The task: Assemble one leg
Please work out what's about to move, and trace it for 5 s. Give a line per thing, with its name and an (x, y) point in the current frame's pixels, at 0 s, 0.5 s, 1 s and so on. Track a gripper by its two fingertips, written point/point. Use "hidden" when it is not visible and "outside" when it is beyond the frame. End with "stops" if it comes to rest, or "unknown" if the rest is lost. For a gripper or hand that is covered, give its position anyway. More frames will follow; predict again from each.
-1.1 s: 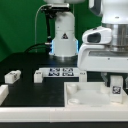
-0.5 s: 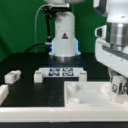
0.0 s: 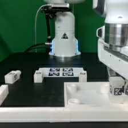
gripper: (115, 83)/(124, 90) (107, 84)/outside (103, 87)/outside (107, 87)/(123, 87) (111, 87)/(123, 88) (114, 86)/(122, 90) (113, 85)/(124, 92) (108, 87)/outside (104, 89)/outside (102, 90)/(127, 90) (109, 90)/(120, 90)

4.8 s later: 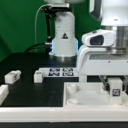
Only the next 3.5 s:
gripper: (107, 90)/(122, 90) (111, 89)/(122, 90) (113, 88)/(122, 92) (115, 88)/(121, 92) (109, 88)/outside (107, 89)/outside (106, 89)/outside (113, 89)/(124, 89)

